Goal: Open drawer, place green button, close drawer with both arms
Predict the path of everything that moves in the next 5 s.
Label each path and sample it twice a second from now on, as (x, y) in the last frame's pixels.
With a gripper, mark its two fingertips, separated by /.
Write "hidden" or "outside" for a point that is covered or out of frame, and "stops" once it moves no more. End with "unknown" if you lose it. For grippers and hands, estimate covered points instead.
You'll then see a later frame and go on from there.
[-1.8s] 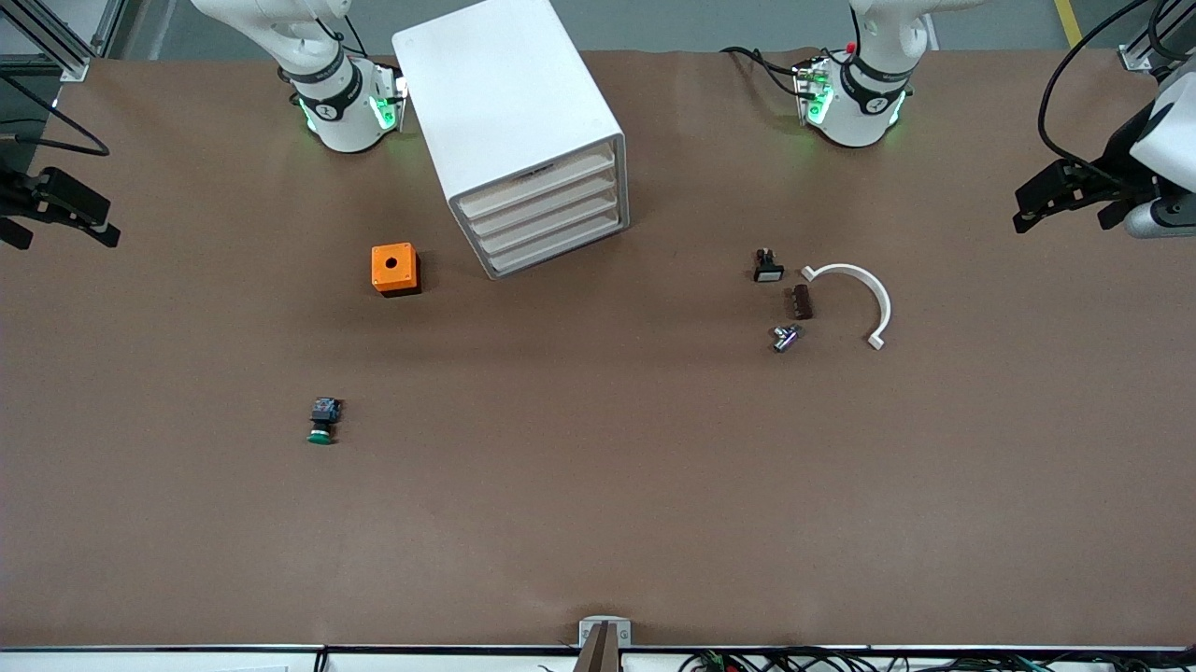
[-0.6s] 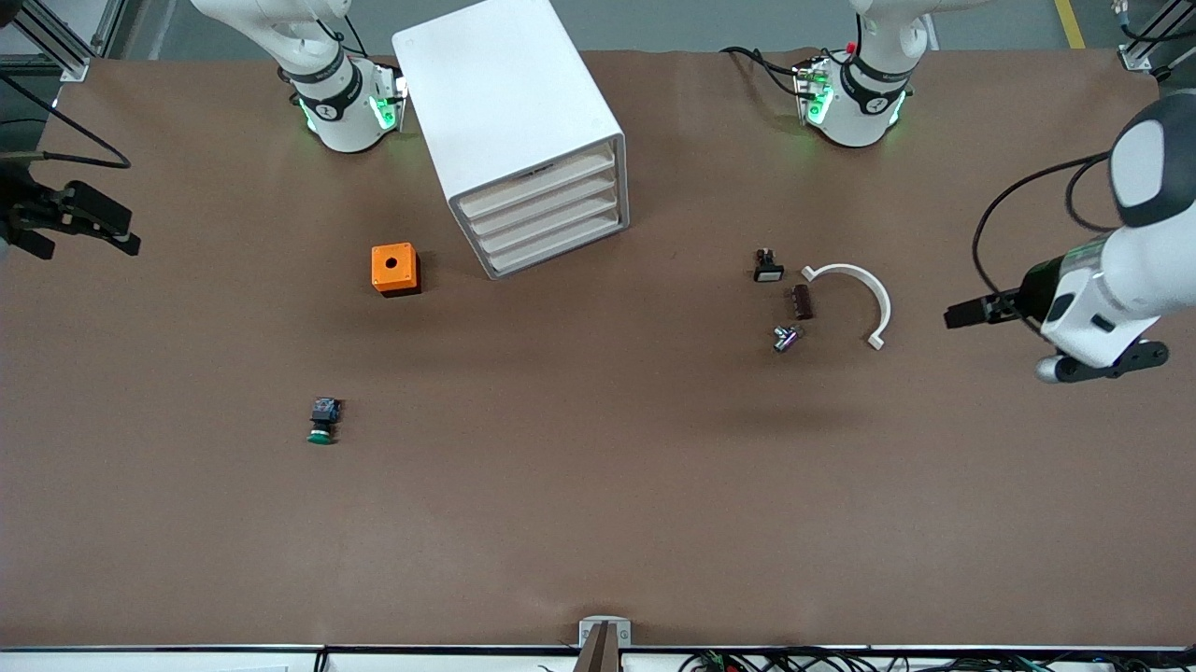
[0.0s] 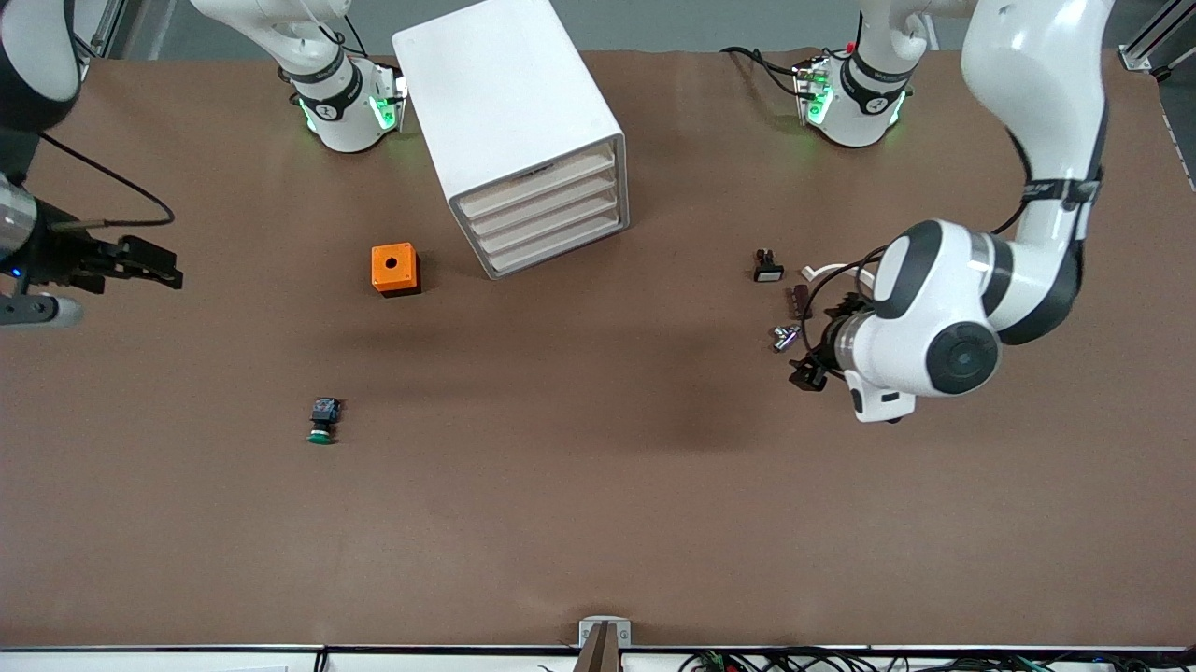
green push button: (323, 420) (323, 420) (323, 420) (323, 420) (323, 420) (323, 420) (323, 420) (323, 420) (323, 420) (332, 401) (344, 372)
white cabinet drawer: (525, 179) (525, 179) (525, 179) (525, 179) (525, 179) (525, 179) (525, 179) (528, 184) (564, 244) (575, 266) (574, 269)
robot's left gripper: (795, 363)/(827, 316) (720, 345)/(728, 293) (659, 321)/(658, 274) (604, 295)/(597, 253) (573, 263)/(563, 226) (555, 242)/(547, 219) (550, 230)/(544, 210) (550, 223)/(548, 219) (587, 291)/(586, 287) (614, 333)/(608, 318) (655, 382)/(640, 340)
robot's right gripper: (107, 287)/(179, 282) (180, 343)/(244, 341) (236, 388)/(291, 388) (265, 405)/(316, 411) (289, 406)/(337, 413) (294, 406)/(341, 413) (299, 405)/(346, 411) (299, 407)/(345, 413) (313, 411)/(335, 414) (312, 405)/(333, 408) (303, 369)/(327, 373)

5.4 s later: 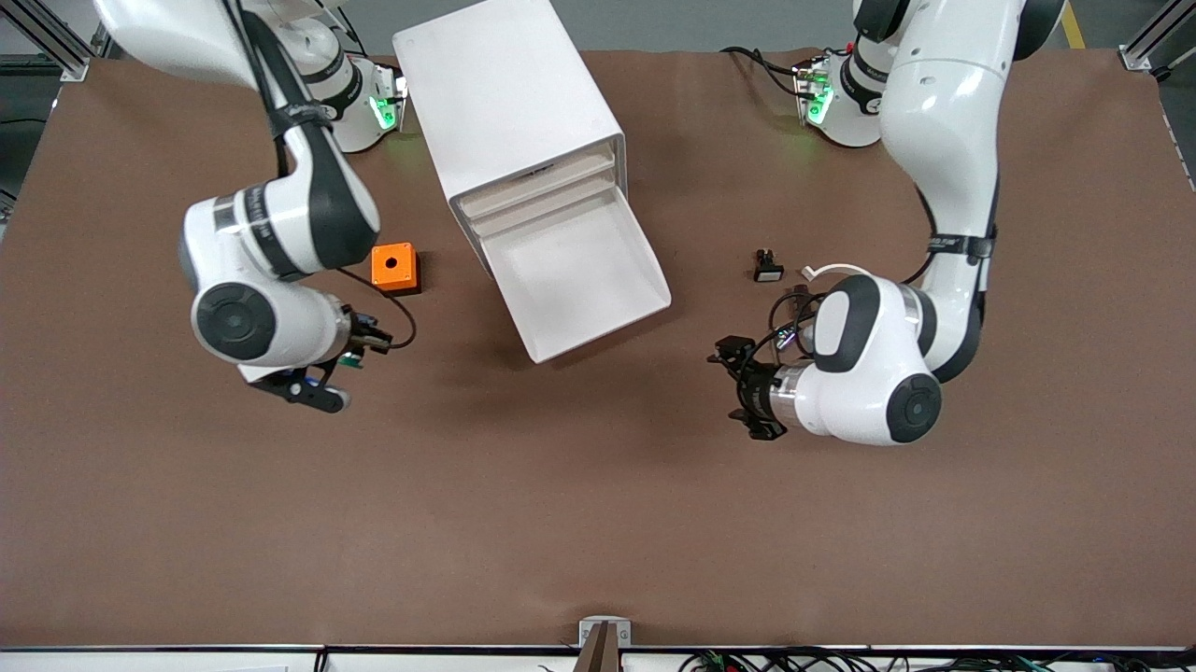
green push button: (355, 347) (451, 306) (523, 290) (552, 291) (567, 291) (574, 291) (574, 291) (574, 291) (561, 270) (549, 250) hidden
white cabinet drawer: (574, 273) (574, 273) (574, 273) (574, 273) (574, 273) (574, 273) (574, 273) (574, 273) (560, 251) (545, 226) (537, 207)
robot's left gripper: (733, 412)/(714, 360) (783, 416)/(792, 356) (826, 386)/(863, 336) (840, 368)/(887, 330) (830, 346)/(881, 319) (769, 331)/(822, 314) (735, 329)/(785, 313) (674, 349)/(717, 325) (619, 323)/(661, 299) (591, 279)/(633, 258) (579, 247)/(619, 226)
robot's right gripper: (352, 324)/(376, 333) (472, 272)/(490, 289) (533, 273)/(545, 293) (559, 272)/(570, 292) (574, 276)/(584, 295) (574, 270)/(591, 301) (542, 245)/(569, 294) (348, 226)/(395, 271) (168, 255)/(229, 269) (122, 256)/(186, 261) (96, 248)/(165, 254)

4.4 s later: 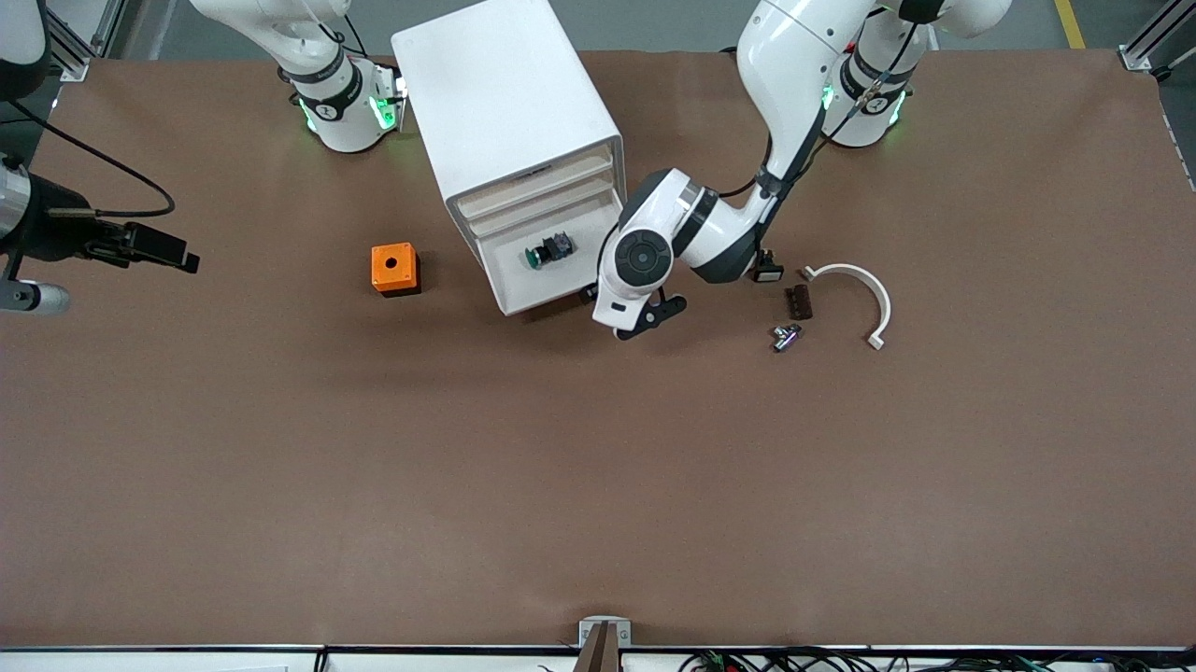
white cabinet drawer: (548, 231) (539, 212) (531, 192) (525, 179) stops
robot's left gripper: (597, 292)/(638, 270) (581, 253)/(622, 232) (576, 239)/(616, 218) (574, 234)/(614, 214) (597, 288)/(639, 265) (715, 361)/(761, 327) (872, 387)/(923, 346) (1003, 305)/(1069, 268) (1040, 282)/(1114, 253) (1053, 273)/(1132, 250) (1057, 272)/(1136, 253)
robot's right gripper: (132, 260)/(195, 265) (100, 251)/(169, 256) (72, 244)/(143, 252) stops

